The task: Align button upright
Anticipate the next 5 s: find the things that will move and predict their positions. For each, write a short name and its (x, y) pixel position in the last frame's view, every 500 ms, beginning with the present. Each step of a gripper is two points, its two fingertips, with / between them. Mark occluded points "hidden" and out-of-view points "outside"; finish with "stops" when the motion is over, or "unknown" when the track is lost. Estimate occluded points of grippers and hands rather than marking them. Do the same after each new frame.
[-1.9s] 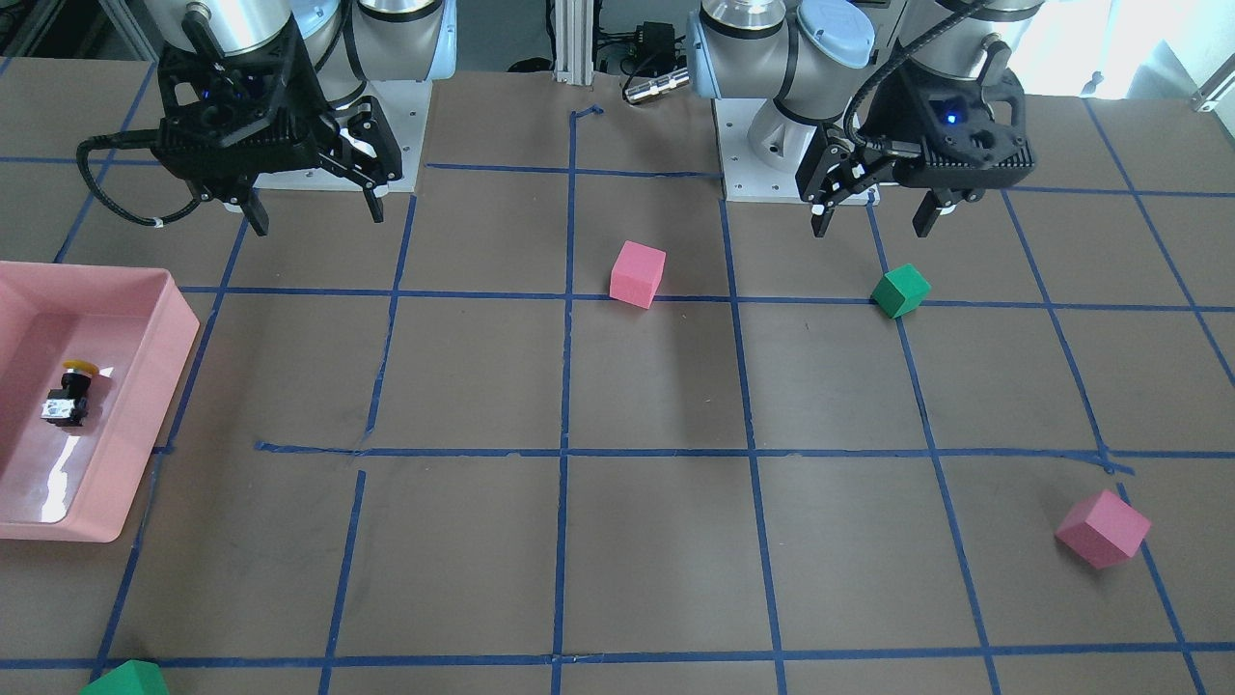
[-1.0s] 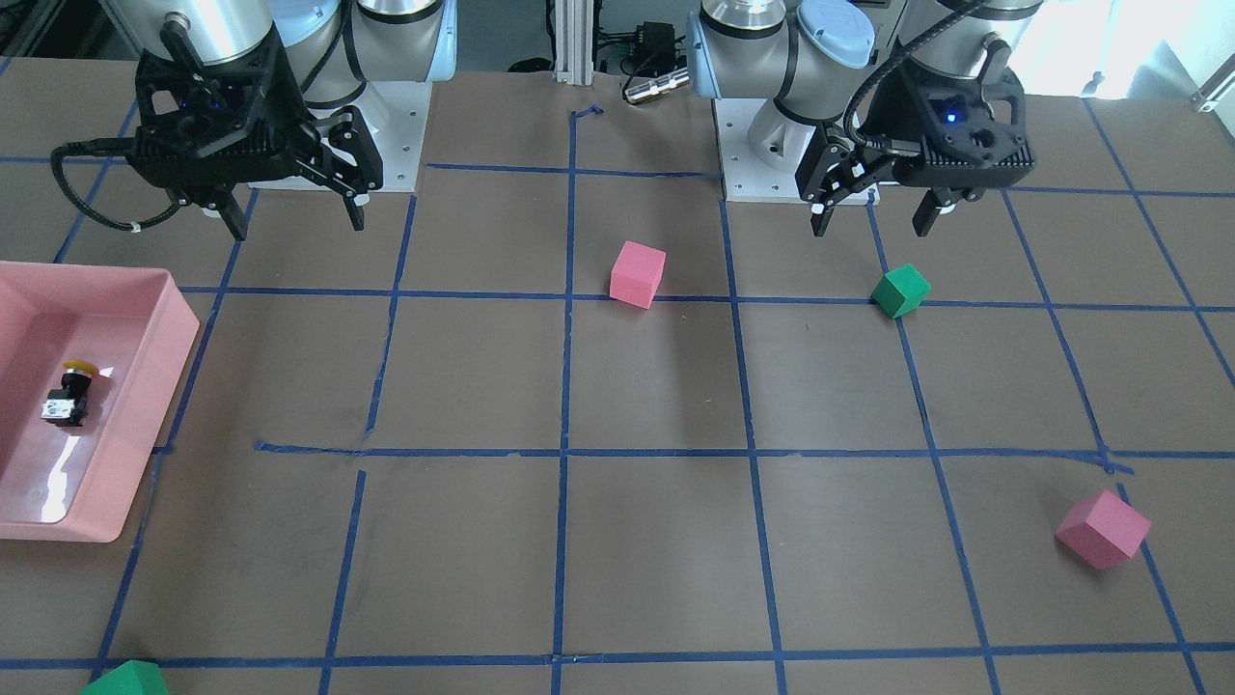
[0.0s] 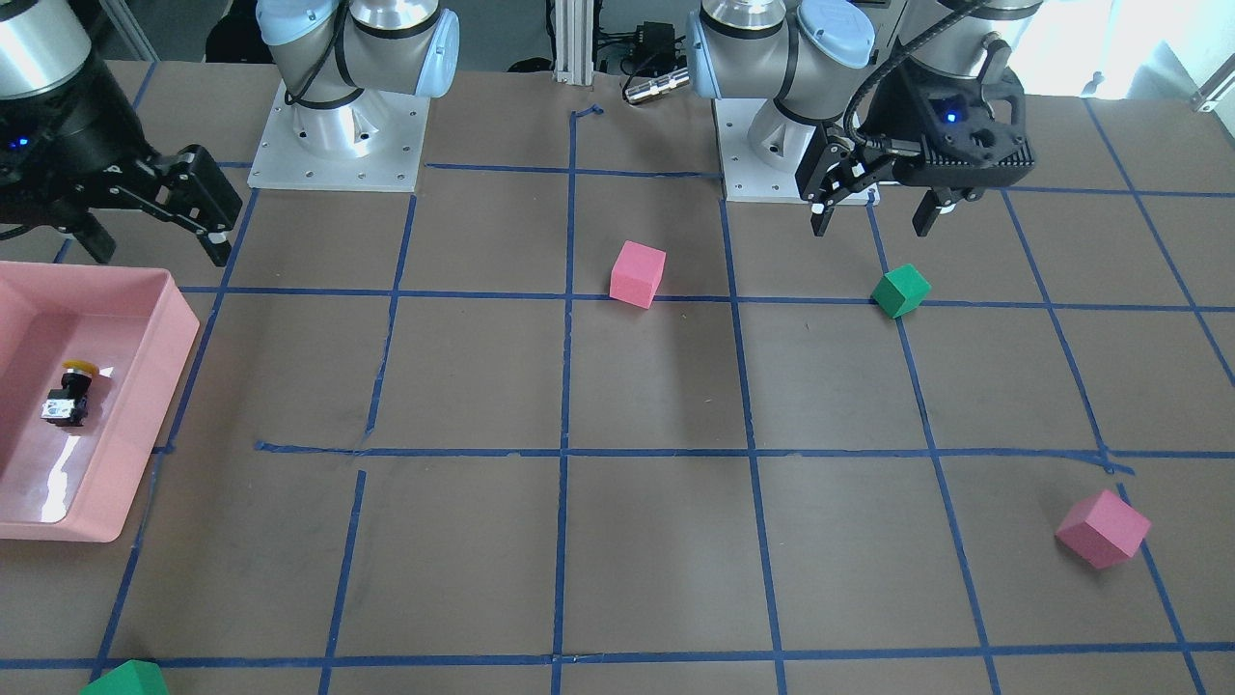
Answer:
robot's right gripper: (220, 260)/(114, 257) (116, 325)/(13, 319) (24, 360)/outside (34, 374)/outside (62, 381)/outside (71, 392)/outside (73, 395)/outside (78, 393)/(4, 398) (78, 398)/(4, 402) (88, 402)/(17, 405) (98, 402)/(28, 404)

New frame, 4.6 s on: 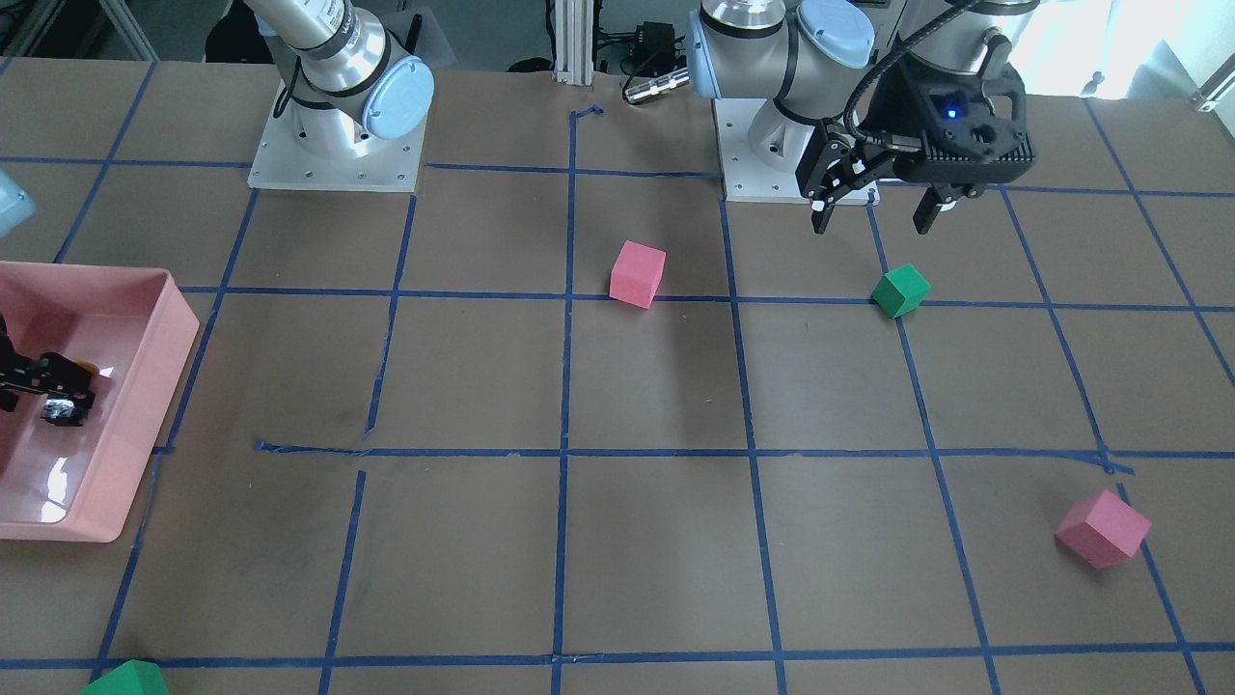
black push button with yellow cap: (70, 394) (67, 395) (64, 395) (56, 395) (35, 391) (14, 388) hidden hidden hidden hidden hidden
robot's right gripper: (90, 403)/(20, 405) (101, 401)/(34, 404) (98, 398)/(45, 400) (83, 400)/(50, 401) (41, 406)/(4, 407) outside (149, 397)/(103, 403) (398, 410)/(357, 412) (535, 428)/(499, 430) (597, 440)/(565, 443) (606, 438)/(574, 440)

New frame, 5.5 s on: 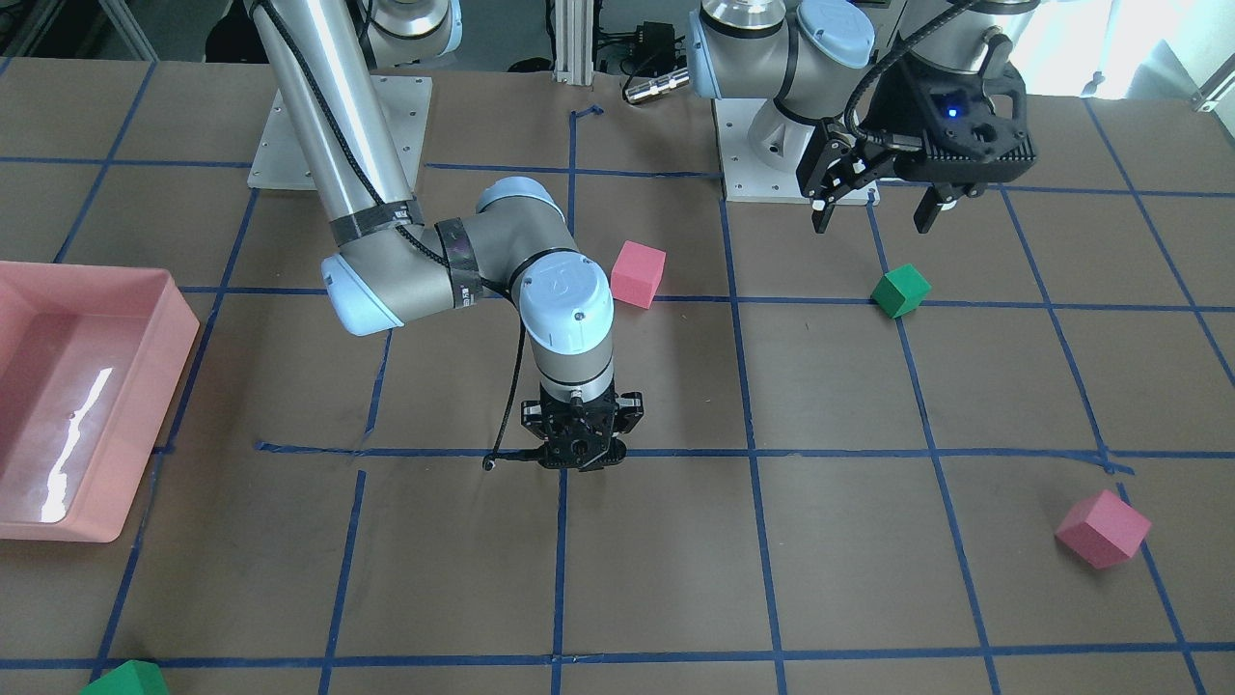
robot's left gripper: (914, 227)/(820, 227) (914, 227)/(821, 227) (914, 227)/(821, 228) (915, 227)/(821, 228) (922, 232)/(827, 232) (932, 275)/(834, 276) (865, 333)/(774, 332) (763, 365)/(681, 361) (687, 377)/(612, 377) (640, 403)/(569, 405) (626, 424)/(561, 425)
robot's right gripper: (603, 435)/(571, 437) (597, 425)/(564, 427) (605, 420)/(557, 424) (586, 392)/(517, 398) (465, 328)/(378, 333) (386, 256)/(286, 264) (378, 242)/(276, 250) (362, 246)/(261, 252) stops

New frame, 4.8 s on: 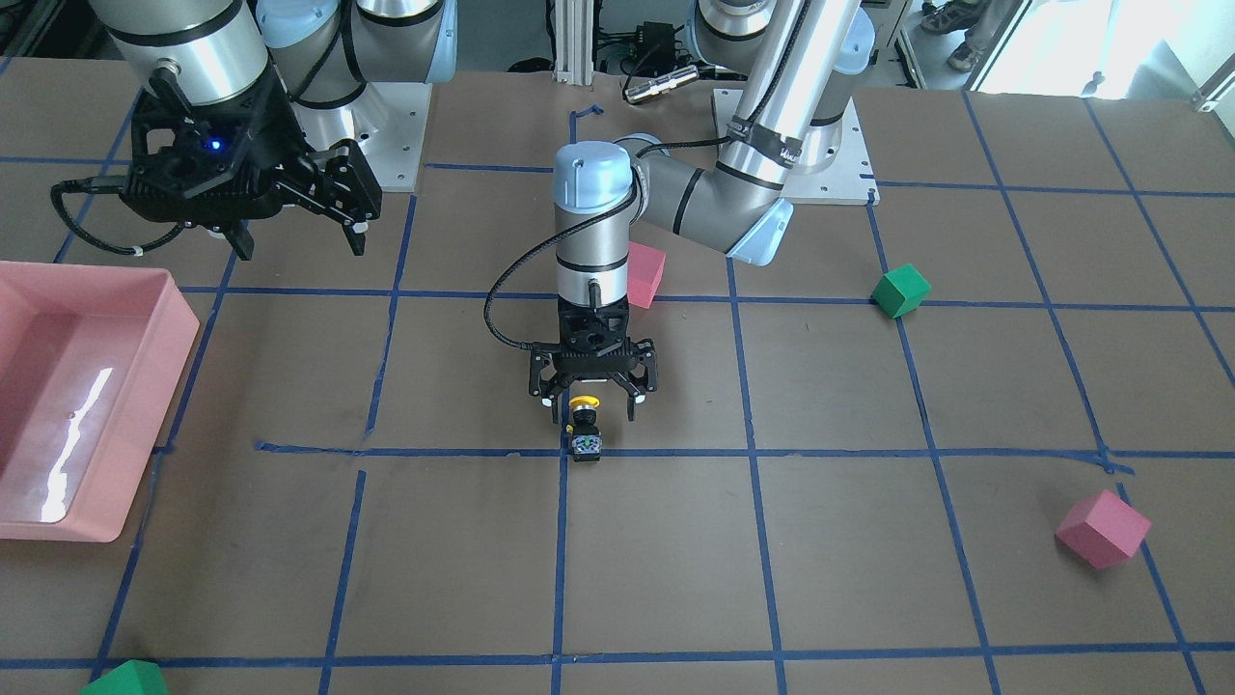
black push button with yellow cap: (585, 430) (585, 430) (592, 433) (601, 435) (609, 438) (637, 445) (614, 438) (566, 436) (559, 432) stops
robot's left gripper: (629, 416)/(560, 419) (626, 424)/(566, 425) (617, 420)/(565, 421) (598, 422)/(572, 421) (630, 433)/(602, 434) (645, 423)/(617, 429) (587, 418)/(566, 435) (568, 425)/(553, 446) (561, 418)/(546, 439) (556, 416)/(540, 437) (569, 406)/(533, 453)

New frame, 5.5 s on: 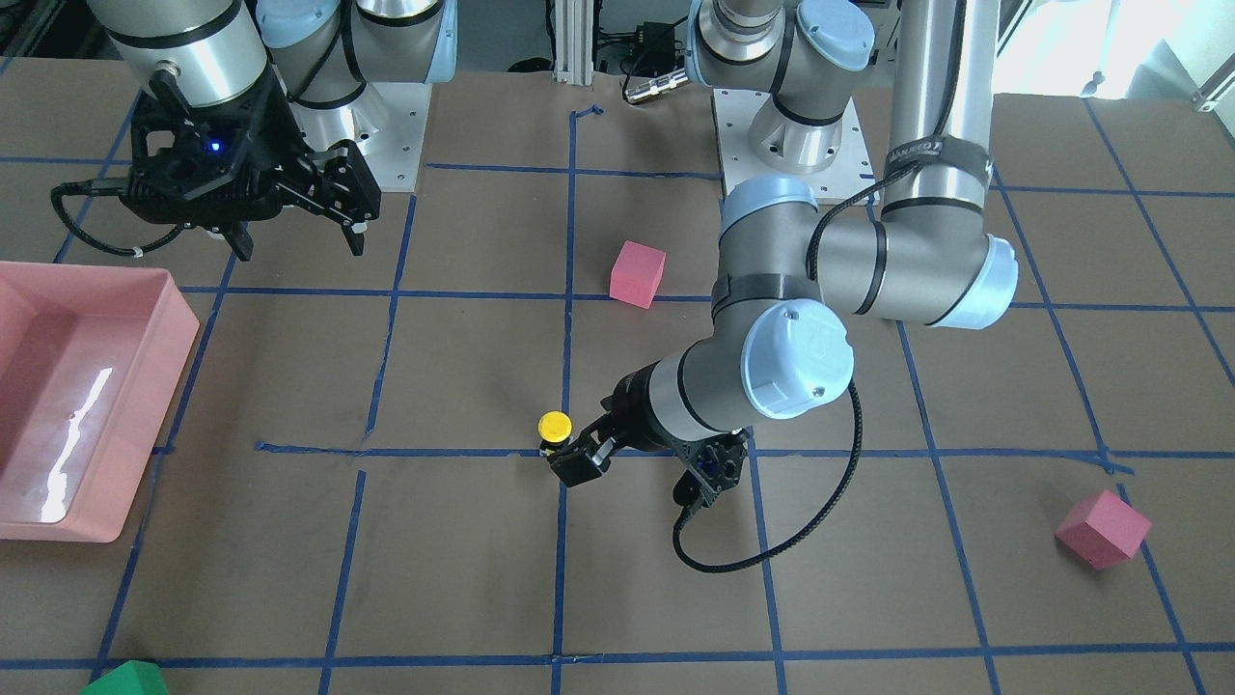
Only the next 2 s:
robot's left gripper: (604, 408)/(556, 460) (707, 336)/(641, 375) (808, 253)/(715, 257) (835, 259)/(737, 248) (874, 258)/(775, 252)

